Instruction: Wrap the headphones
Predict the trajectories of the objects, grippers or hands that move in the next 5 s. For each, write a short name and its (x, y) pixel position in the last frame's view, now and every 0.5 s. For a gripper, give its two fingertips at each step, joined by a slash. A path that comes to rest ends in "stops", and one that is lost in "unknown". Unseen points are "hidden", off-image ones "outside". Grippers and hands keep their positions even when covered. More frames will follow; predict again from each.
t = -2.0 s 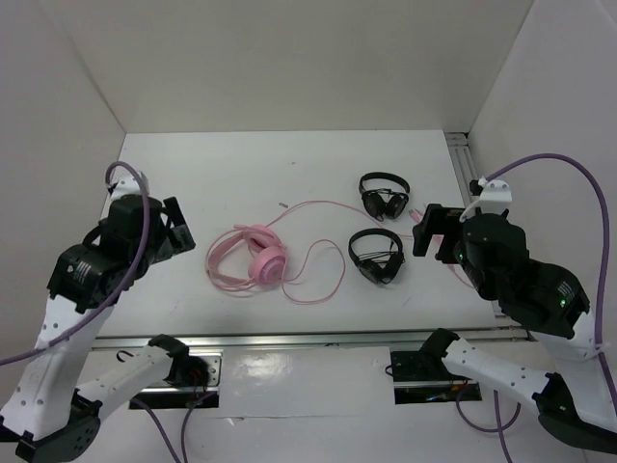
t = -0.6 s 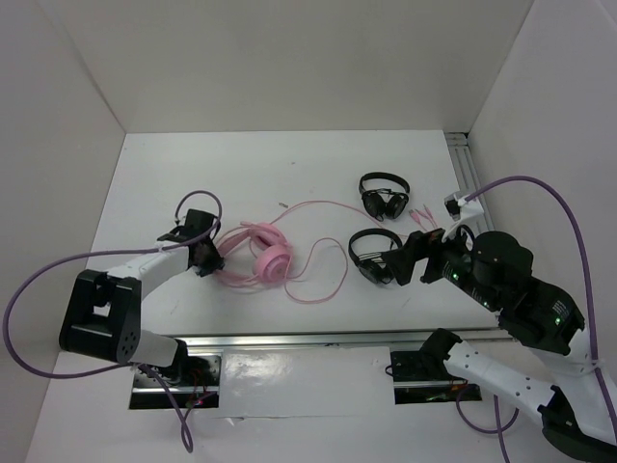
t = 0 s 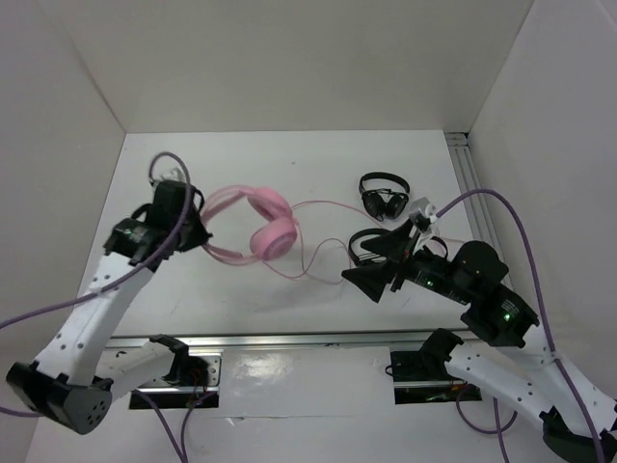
pink headphones with cable: (255, 226) (201, 167) (215, 173) (220, 177) (221, 175) (223, 173) (222, 168) (231, 199) (278, 256) (288, 273) (289, 266)
robot's left gripper: (203, 234)/(204, 234) (138, 172)/(139, 172) (153, 177)/(155, 177) (157, 181)/(159, 180) (158, 180)/(160, 180) (162, 178)/(163, 177) (161, 167)/(162, 167) (162, 195)/(163, 195) (242, 218)/(243, 219) (256, 232)/(256, 233) (258, 223)/(259, 224)
robot's right gripper: (340, 268)/(358, 242) (295, 256)/(304, 221) (271, 266)/(273, 232) (278, 251)/(291, 218) (300, 258)/(314, 227) (286, 259)/(301, 230) (287, 273)/(288, 272) (299, 236)/(299, 236) (303, 234)/(303, 234) (324, 220)/(324, 220) (314, 208)/(319, 203)

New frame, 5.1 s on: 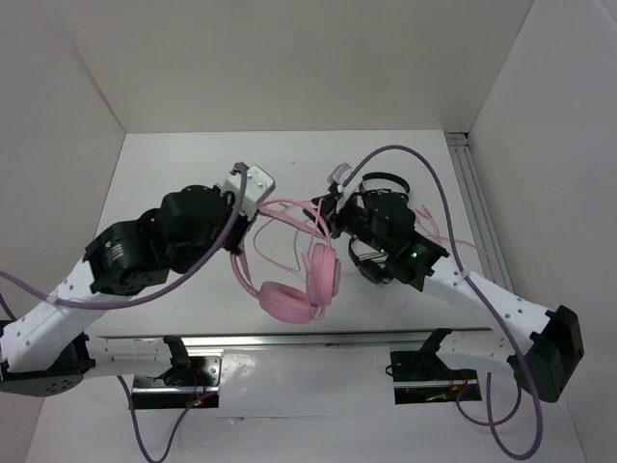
pink headphones with cable: (289, 264) (267, 211) (252, 153) (292, 116) (296, 132) (288, 141) (273, 162) (284, 243) (294, 277) (298, 281) (281, 238)
robot's left gripper: (253, 214)/(254, 215) (204, 175)/(206, 175) (165, 133)/(167, 132) (213, 99)/(215, 100) (249, 119)/(251, 119) (248, 127)/(249, 127) (228, 144)/(229, 144) (242, 224)/(243, 224) (284, 267)/(284, 268) (267, 241)/(268, 242) (237, 217)/(238, 217)
robot's right gripper: (302, 209)/(311, 200) (262, 229)/(269, 209) (247, 251)/(248, 249) (257, 254)/(257, 254) (275, 254)/(275, 254) (290, 244)/(290, 244) (315, 207)/(315, 207) (352, 124)/(352, 124) (324, 119)/(324, 119) (339, 150)/(339, 150) (334, 164)/(334, 164)

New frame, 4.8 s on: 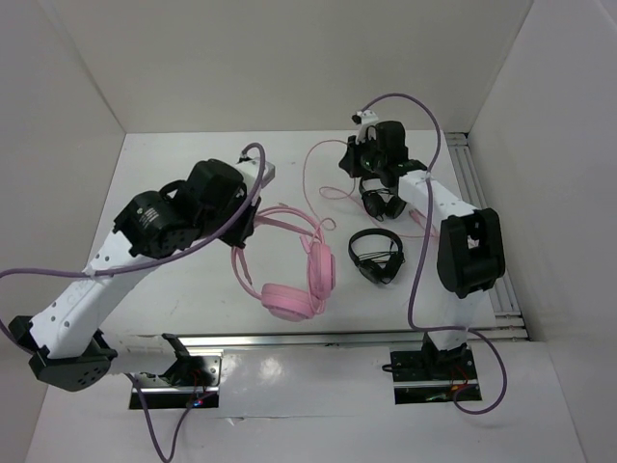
pink headphones with cable: (287, 265) (272, 201) (251, 124) (227, 108) (207, 101) (214, 140) (242, 203) (272, 246) (272, 214) (262, 152) (237, 112)
robot's left gripper: (251, 228)/(252, 229) (215, 188)/(216, 189) (194, 132)/(195, 131) (180, 122)/(181, 122) (160, 125)/(161, 124) (161, 155)/(162, 154) (201, 198)/(202, 198) (233, 218)/(234, 218) (225, 184)/(226, 184) (199, 142)/(200, 142) (177, 113)/(178, 112)
robot's right gripper: (341, 163)/(341, 163) (313, 196)/(313, 196) (285, 243)/(285, 243) (281, 254)/(281, 254) (261, 285)/(261, 285) (240, 288)/(240, 288) (260, 229)/(260, 229) (309, 156)/(309, 156) (301, 172)/(301, 171) (242, 239)/(243, 234) (252, 265)/(252, 265)

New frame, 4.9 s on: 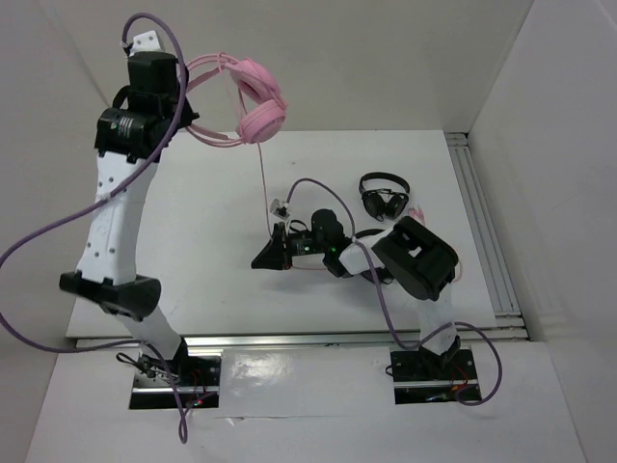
pink headphones with cable: (237, 100) (233, 181) (250, 224) (271, 243) (275, 221) (238, 105) (239, 127) (254, 161) (264, 199) (272, 206) (280, 211)
black headphones: (376, 256) (376, 256) (376, 256) (376, 256) (376, 256) (341, 277) (343, 281) stops
robot's left gripper: (178, 109)/(179, 108) (187, 185)/(188, 185) (205, 211)/(206, 211) (231, 222)/(232, 222) (231, 188)/(232, 189) (173, 108)/(175, 108) (183, 129)/(184, 129) (199, 154)/(200, 154) (218, 202)/(219, 202) (217, 201)/(218, 201) (233, 200)/(234, 200)
robot's right gripper: (251, 265)/(252, 263) (234, 257)/(234, 257) (265, 194)/(265, 194) (284, 175)/(284, 175) (271, 184)/(276, 176) (253, 241)/(255, 235) (266, 228)/(266, 228) (257, 246)/(257, 246) (261, 172)/(261, 172) (264, 156)/(264, 156) (273, 151)/(273, 151)

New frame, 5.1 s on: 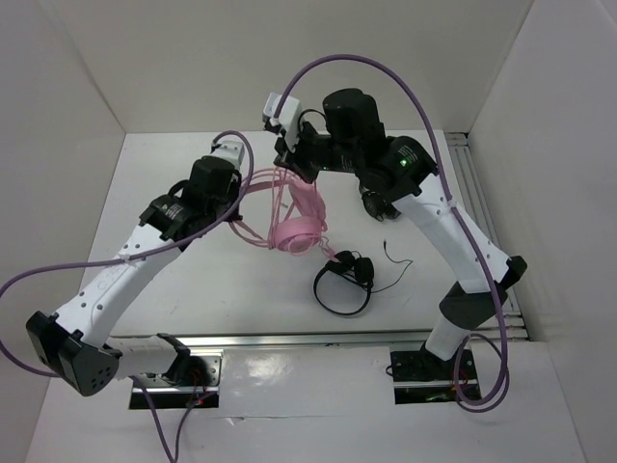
pink headphones with cable: (281, 212) (274, 222) (258, 211) (263, 214) (265, 209) (253, 201) (242, 198) (236, 195) (233, 195) (232, 188) (231, 181)
robot's left gripper: (235, 204)/(236, 204) (235, 210)/(236, 210) (225, 205)/(226, 205) (234, 207)/(235, 207) (240, 204)/(241, 205) (205, 180)/(206, 180) (185, 178)/(186, 178) (176, 178)/(177, 178) (173, 176)/(174, 176) stops
robot's right gripper: (274, 159)/(274, 159) (274, 173)/(274, 173) (283, 179)/(283, 179) (287, 149)/(287, 149) (284, 153)/(284, 153) (260, 175)/(261, 174) (234, 209)/(235, 206) (229, 237)/(229, 228) (233, 254)/(229, 244) (240, 264)/(237, 258) (241, 264)/(240, 259)

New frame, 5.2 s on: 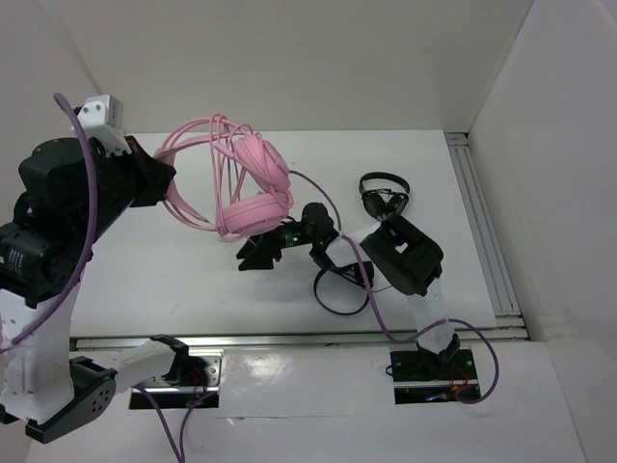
pink headphones with cable: (230, 178) (229, 171) (229, 170) (232, 173) (237, 185) (226, 172) (226, 171) (222, 162) (220, 151) (224, 154) (226, 155)
robot's left gripper: (170, 167)/(171, 166) (168, 162)/(170, 162) (167, 160)/(168, 160) (172, 164)/(173, 164) (178, 181)/(180, 181) (162, 166)/(163, 166) (163, 161)/(164, 161) (169, 159)/(171, 159) (156, 148)/(157, 147) (164, 151)/(165, 151) (166, 153)/(167, 152)
robot's right gripper: (239, 268)/(237, 256) (232, 237)/(247, 218) (255, 236)/(269, 218) (247, 253)/(259, 233) (213, 263)/(220, 240) (231, 241)/(235, 236) (242, 220)/(246, 217) (228, 244)/(240, 232) (231, 254)/(245, 240) (228, 250)/(238, 237) (233, 241)/(247, 229)

